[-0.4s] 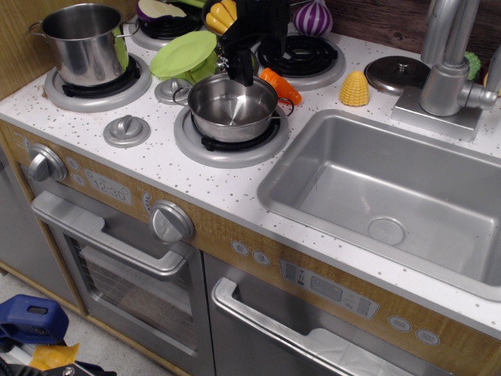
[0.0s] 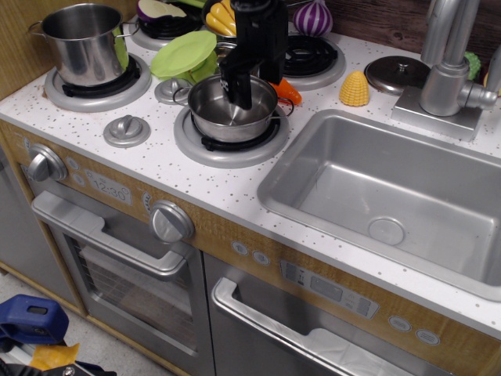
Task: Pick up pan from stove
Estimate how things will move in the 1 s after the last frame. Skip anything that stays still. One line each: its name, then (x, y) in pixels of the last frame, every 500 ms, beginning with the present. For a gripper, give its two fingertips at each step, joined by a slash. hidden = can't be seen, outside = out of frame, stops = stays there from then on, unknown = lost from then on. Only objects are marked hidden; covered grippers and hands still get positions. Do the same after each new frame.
black robot gripper: (245, 109)/(276, 84) (247, 108)/(277, 87) (245, 110)/(268, 103)

